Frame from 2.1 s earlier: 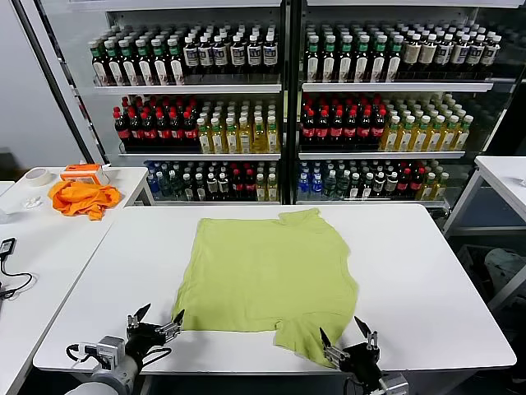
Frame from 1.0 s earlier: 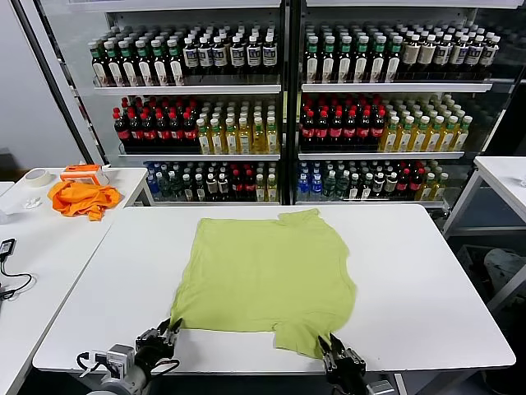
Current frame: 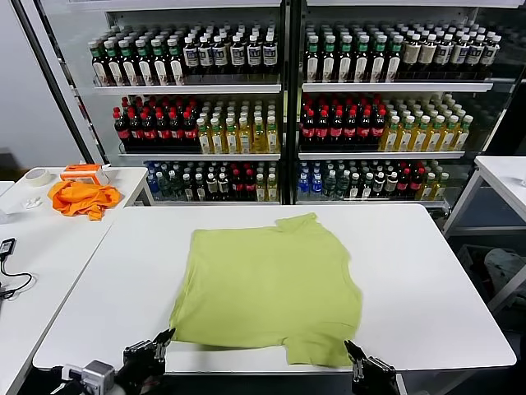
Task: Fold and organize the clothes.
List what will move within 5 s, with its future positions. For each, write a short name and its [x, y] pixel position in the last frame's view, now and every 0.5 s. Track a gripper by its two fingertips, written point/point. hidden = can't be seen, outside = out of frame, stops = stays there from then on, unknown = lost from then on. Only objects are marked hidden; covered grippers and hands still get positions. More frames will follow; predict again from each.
light green T-shirt: [272, 290] [268, 293] [269, 292] [269, 293] [269, 291] [269, 289] [268, 284] [267, 275] [265, 269] stops
robot's left gripper: [172, 330]/[174, 331] [170, 327]/[172, 327] [171, 327]/[173, 328] [170, 330]/[172, 330] [171, 332]/[173, 332] [170, 328]/[172, 329] [169, 314]/[170, 314] [172, 287]/[173, 288] [180, 271]/[181, 272] [173, 265]/[183, 267] [165, 272]/[192, 277]
robot's right gripper: [345, 345]/[343, 346] [346, 340]/[342, 341] [349, 346]/[325, 353] [345, 350]/[318, 358] [332, 356]/[325, 358] [334, 350]/[332, 350] [339, 316]/[337, 316] [330, 288]/[328, 288] [330, 284]/[328, 284] [339, 282]/[324, 283] [362, 282]/[332, 285]

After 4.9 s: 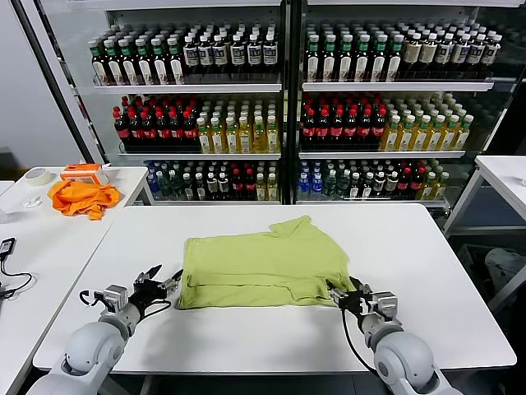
light green T-shirt: [266, 268] [267, 268] [269, 270] [270, 276] [270, 291] [270, 300] [270, 300] [270, 300] [268, 300] stops
robot's left gripper: [164, 268]/[188, 273] [175, 287]/[198, 292] [190, 297]/[196, 298] [189, 308]/[190, 308] [177, 314]/[183, 316] [164, 289]/[189, 297] [167, 264]/[194, 270] [168, 250]/[194, 255] [168, 247]/[193, 252] [181, 251]/[197, 255] [193, 256]/[196, 256]
robot's right gripper: [359, 281]/[331, 284] [360, 293]/[336, 295] [349, 298]/[342, 298] [350, 317]/[348, 318] [360, 336]/[347, 338] [378, 298]/[344, 302] [352, 255]/[321, 257] [335, 241]/[308, 241] [326, 243]/[299, 242] [318, 247]/[305, 247] [314, 248]/[312, 248]

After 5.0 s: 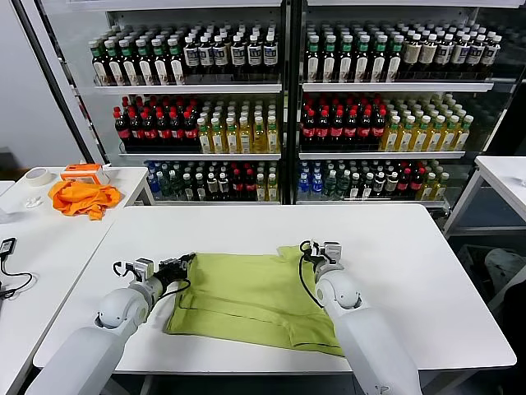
light green T-shirt: [265, 300] [265, 301] [265, 304] [265, 308] [265, 312] [265, 314] [265, 314] [265, 314] [265, 314] [267, 314] [256, 312]
robot's left gripper: [193, 256]/[196, 256] [192, 254]/[193, 254] [193, 259]/[195, 259] [189, 266]/[190, 266] [190, 273]/[192, 273] [192, 276]/[193, 277] [181, 273]/[193, 276] [176, 280]/[204, 283] [178, 285]/[203, 284] [193, 292]/[201, 292] [185, 286]/[187, 286]
robot's right gripper: [314, 248]/[312, 248] [320, 244]/[318, 244] [325, 254]/[323, 254] [327, 270]/[324, 270] [328, 280]/[326, 281] [327, 287]/[325, 287] [339, 294]/[322, 296] [359, 300]/[325, 304] [359, 305]/[324, 308] [359, 303]/[324, 306] [359, 299]/[324, 302]

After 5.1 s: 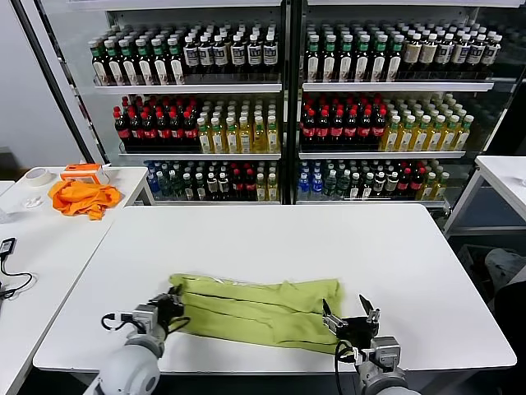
light green T-shirt: [253, 312] [201, 303] [202, 302] [215, 302] [218, 302] [219, 302] [220, 302] [221, 303] [222, 303] [223, 303] [213, 302]
robot's left gripper: [173, 283]/[175, 283] [101, 268]/[104, 268] [165, 271]/[168, 271] [213, 274]/[215, 274] [235, 274]/[237, 274] [244, 273]/[246, 273] [251, 273]/[258, 273] [209, 266]/[234, 264] [170, 287]/[201, 285] [176, 296]/[199, 295] [193, 297]/[198, 297]
robot's right gripper: [359, 298]/[324, 301] [359, 294]/[323, 298] [359, 293]/[324, 297] [362, 292]/[327, 296] [364, 292]/[328, 295] [363, 291]/[328, 295] [363, 290]/[328, 294] [360, 285]/[325, 290] [363, 285]/[328, 289] stops

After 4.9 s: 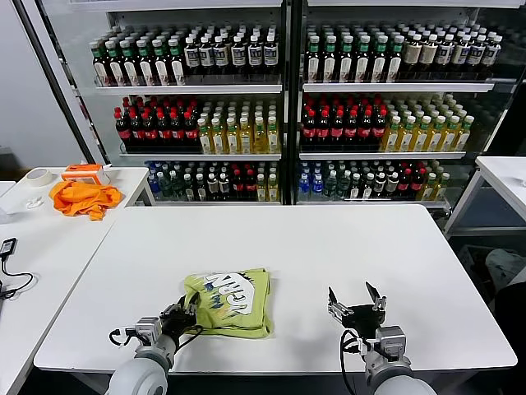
light green T-shirt: [224, 303] [170, 298] [161, 295] [182, 293] [210, 300] [210, 300] [209, 300] [208, 300] [222, 294] [256, 288] [278, 286]
robot's left gripper: [191, 297]/[200, 297] [164, 286]/[166, 286] [105, 247]/[107, 247] [214, 273]/[216, 273] [231, 255]/[249, 257] [159, 243]/[191, 245] [136, 248]/[169, 249] [132, 253]/[165, 252] [136, 256]/[168, 254] [144, 257]/[175, 255] [155, 250]/[187, 252]
robot's right gripper: [365, 286]/[330, 290] [364, 283]/[329, 287] [365, 279]/[329, 284] [374, 277]/[338, 281] [368, 275]/[333, 280] [308, 277]/[277, 283] [271, 288]/[241, 295] [253, 296]/[237, 299] [255, 282]/[253, 282] [293, 272]/[291, 272] [322, 271]/[316, 272]

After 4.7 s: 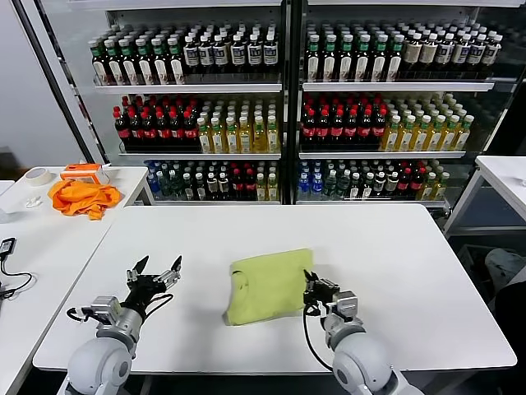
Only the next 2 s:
light green T-shirt: [272, 286] [281, 286] [288, 287] stops
robot's left gripper: [150, 255]/[181, 255] [156, 248]/[188, 251] [164, 242]/[196, 249] [164, 242]/[196, 249] [163, 234]/[195, 243]
robot's right gripper: [306, 272]/[304, 272] [331, 268]/[318, 270] [377, 236]/[344, 241] [404, 231]/[369, 234] [409, 231]/[374, 235]

